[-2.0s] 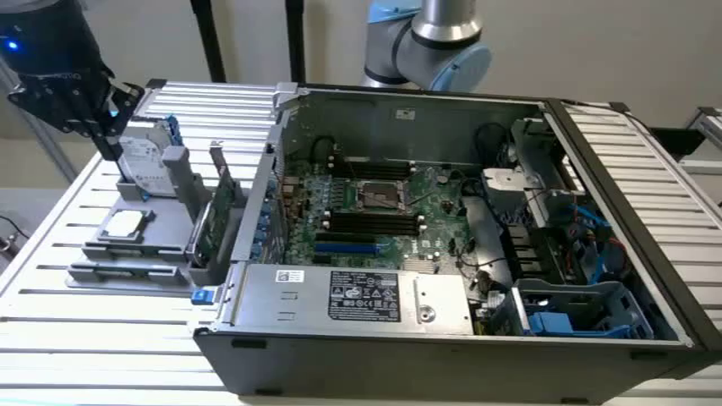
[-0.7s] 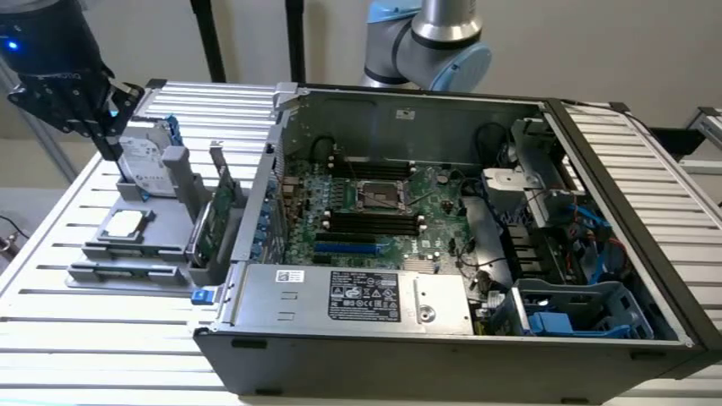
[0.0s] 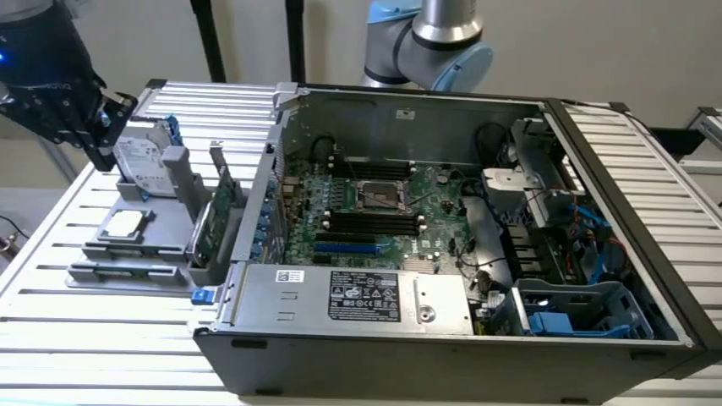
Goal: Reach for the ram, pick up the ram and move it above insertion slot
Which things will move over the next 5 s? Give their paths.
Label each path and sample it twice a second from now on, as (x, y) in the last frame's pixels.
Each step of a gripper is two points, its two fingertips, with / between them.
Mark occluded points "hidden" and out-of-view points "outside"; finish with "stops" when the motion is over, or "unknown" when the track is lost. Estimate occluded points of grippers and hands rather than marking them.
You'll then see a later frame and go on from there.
gripper: (111, 165)/(110, 165) (103, 179)/(102, 179) (97, 189)/(96, 189) stops

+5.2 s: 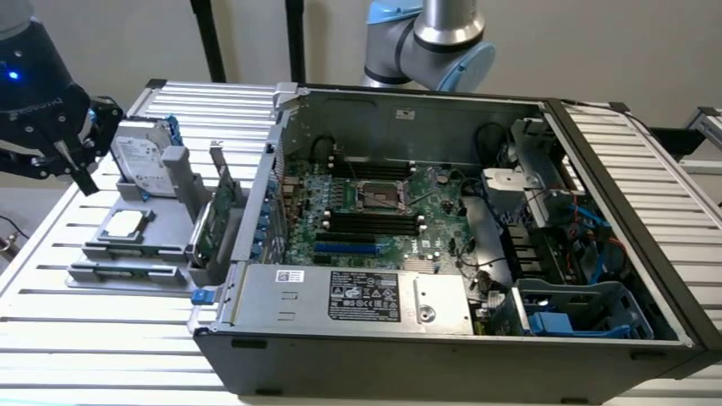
gripper: (92, 191)/(91, 191) (92, 192)/(91, 192) (92, 194)/(92, 194) (92, 195)/(92, 195) (92, 196)/(92, 197) (92, 197)/(92, 197) (92, 198)/(92, 198) (92, 198)/(91, 198) (93, 198)/(92, 199) (99, 193)/(87, 206) (103, 196)/(88, 213)

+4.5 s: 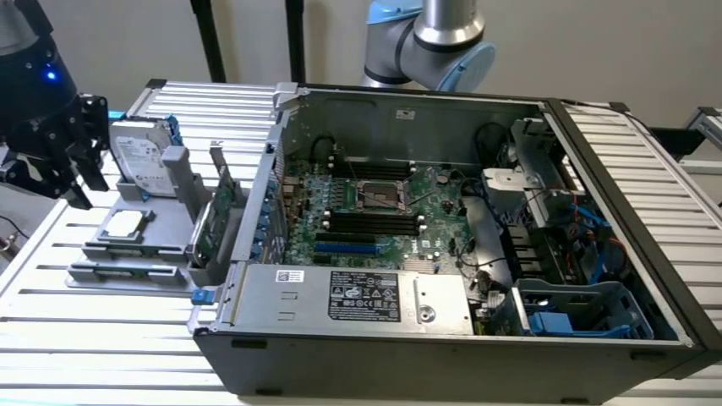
gripper: (99, 193)/(87, 206) (103, 196)/(88, 213) (106, 203)/(91, 220) (108, 209)/(94, 227) (110, 216)/(96, 234) (113, 223)/(99, 240) (115, 228)/(102, 246) (118, 233)/(105, 251) (120, 238)/(108, 256) (123, 243)/(111, 260) (126, 247)/(114, 264)

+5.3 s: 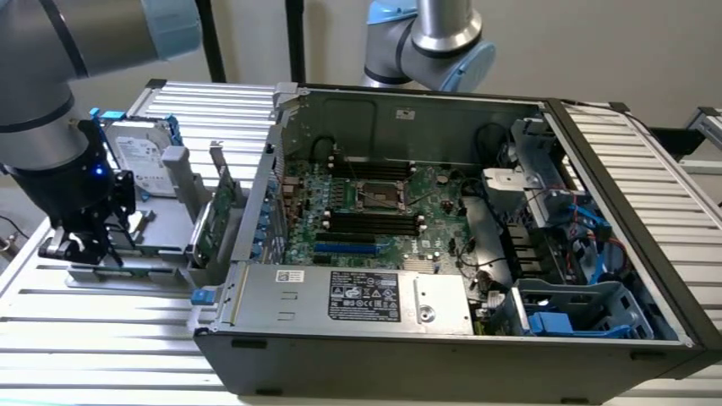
gripper: (127, 250)/(116, 267) (130, 254)/(119, 271) (131, 257)/(122, 274) (132, 260)/(123, 277) (133, 261)/(124, 279) (134, 263)/(125, 280) (135, 265)/(126, 282) (135, 265)/(126, 283) (132, 272)/(130, 277) stops

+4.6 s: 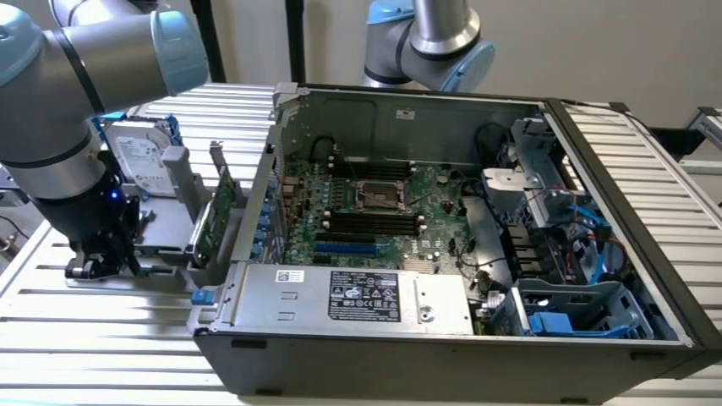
green RAM stick: (124, 273) (124, 272) (123, 271) (122, 268) (118, 262) (113, 255) (109, 249) (105, 241) (107, 232) (110, 223) (115, 214)
gripper: (132, 273)/(131, 275) (132, 273)/(131, 275) (131, 272)/(130, 275) (129, 270)/(128, 272) (127, 266)/(126, 268) (122, 259)/(121, 261) (116, 250)/(115, 253) (112, 242)/(111, 244) (113, 233)/(112, 235) (117, 224)/(116, 226) (122, 214)/(121, 217)

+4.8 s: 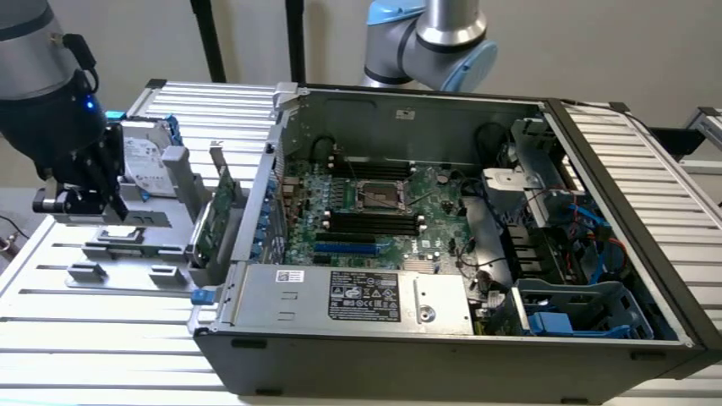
green RAM stick: (112, 218) (119, 208) (127, 198) (135, 189) (143, 179) (163, 176) (186, 174) (205, 174) (225, 175) (249, 176) (273, 176)
gripper: (120, 218)/(119, 221) (126, 208)/(125, 211) (134, 198)/(133, 200) (144, 187)/(143, 190) (157, 178)/(156, 180) (175, 174)/(174, 176) (197, 173)/(196, 176) (219, 174)/(218, 176) (241, 174)/(240, 177) (263, 175)/(262, 178) (284, 176)/(284, 178)

